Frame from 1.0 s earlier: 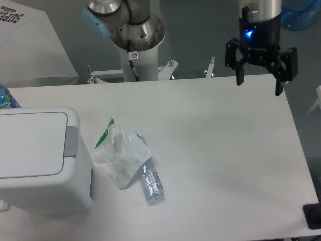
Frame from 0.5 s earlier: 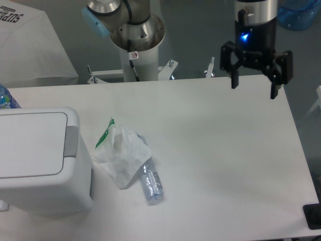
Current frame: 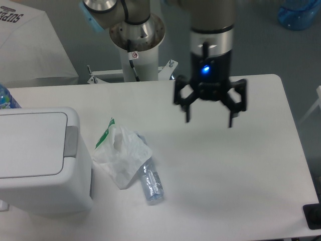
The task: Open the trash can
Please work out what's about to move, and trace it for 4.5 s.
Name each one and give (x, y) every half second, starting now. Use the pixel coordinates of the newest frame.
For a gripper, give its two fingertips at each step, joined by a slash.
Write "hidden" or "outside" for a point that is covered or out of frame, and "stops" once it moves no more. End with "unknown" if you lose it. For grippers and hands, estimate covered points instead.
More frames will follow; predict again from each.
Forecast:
gripper: (230, 126)/(190, 122) (188, 135)/(148, 135) (156, 139)/(115, 138) (139, 141)/(99, 140) (124, 146)/(84, 143) (117, 147)/(78, 144) (118, 148)/(78, 145) stops

